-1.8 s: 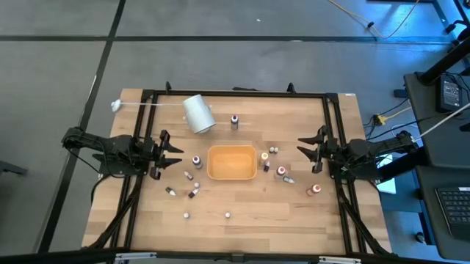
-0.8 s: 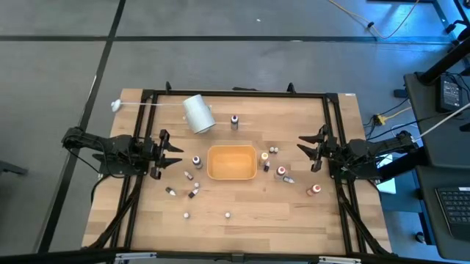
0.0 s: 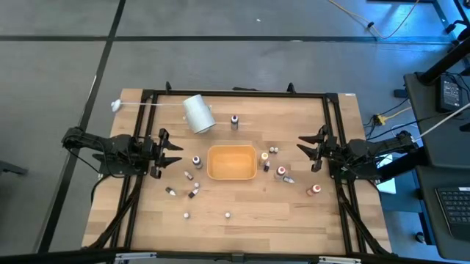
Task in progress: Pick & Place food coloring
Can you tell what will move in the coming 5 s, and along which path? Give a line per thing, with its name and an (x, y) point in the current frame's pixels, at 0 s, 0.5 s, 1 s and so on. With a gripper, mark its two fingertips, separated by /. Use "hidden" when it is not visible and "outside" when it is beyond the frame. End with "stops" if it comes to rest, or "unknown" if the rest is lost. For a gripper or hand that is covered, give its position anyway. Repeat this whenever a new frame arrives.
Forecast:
purple food coloring bottle: (198, 162) (198, 162) (198, 162) (198, 162) (198, 162) (198, 162) (198, 162) (198, 162) (200, 160) (211, 154) (219, 155)
robot's left gripper: (183, 150)/(182, 158) (184, 149)/(182, 158) (184, 148)/(182, 158) (185, 145)/(184, 154) (197, 149)/(198, 158) (200, 151)/(202, 159) (199, 155)/(200, 164) (198, 157)/(198, 163) (199, 158)/(200, 164) (208, 147)/(209, 153) (223, 155)/(223, 161)
robot's right gripper: (297, 145)/(299, 138) (297, 145)/(299, 138) (296, 148)/(298, 141) (296, 157)/(296, 149) stops

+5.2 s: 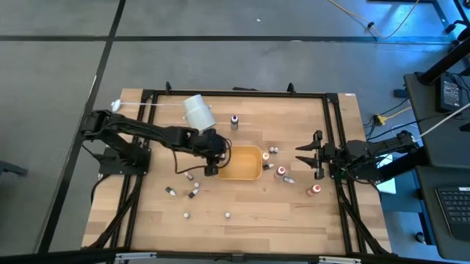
robot's left gripper: (223, 152)/(224, 158) (223, 150)/(224, 156) (223, 150)/(223, 157) (221, 143)/(221, 151) (217, 135)/(217, 143) (223, 131)/(224, 140) (226, 125)/(227, 134) (234, 133)/(235, 143) (235, 135)/(236, 147) (235, 116)/(238, 127) (236, 109)/(240, 119)

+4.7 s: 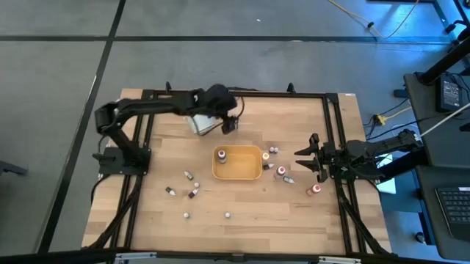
robot's left gripper: (235, 108)/(238, 119) (236, 112)/(240, 121) (235, 112)/(239, 122) (235, 113)/(238, 122) (234, 113)/(238, 123) (235, 116)/(237, 123) (235, 116)/(237, 121) (238, 121)/(239, 127) (240, 149)/(241, 155) (236, 148)/(237, 154) (235, 150)/(236, 156)

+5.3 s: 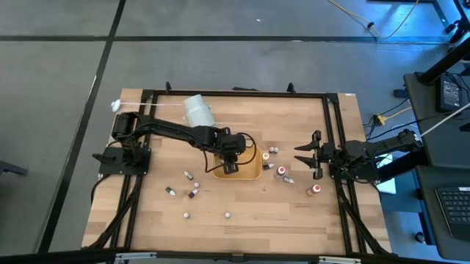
robot's left gripper: (235, 151)/(236, 157) (235, 150)/(236, 157) (235, 150)/(236, 157) (234, 151)/(236, 158) (233, 141)/(235, 150) (229, 152)/(229, 163) (221, 154)/(220, 165) (204, 149)/(203, 159) stops
robot's right gripper: (294, 156)/(294, 149) (294, 156)/(294, 149) (294, 156)/(294, 149) (294, 156)/(294, 149) (294, 156)/(294, 149) (294, 156)/(294, 148) (294, 158)/(294, 150) (295, 160)/(294, 152) (297, 160)/(296, 152) (297, 162)/(296, 150) (299, 166)/(296, 152)

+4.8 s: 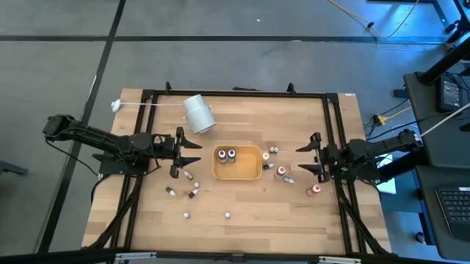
yellow food coloring bottle: (265, 158) (265, 158) (265, 158) (265, 158) (264, 159) (257, 159) (251, 160) (236, 165) (228, 164) (227, 166) (225, 166)
robot's right gripper: (298, 166)/(296, 152) (299, 154)/(298, 142) (280, 153)/(281, 142) (269, 158)/(269, 148) (265, 163)/(264, 153) (265, 161)/(264, 155) (261, 147)/(261, 141) (237, 166)/(237, 160) (229, 165)/(230, 159) (228, 167)/(229, 161) (227, 168)/(229, 161)

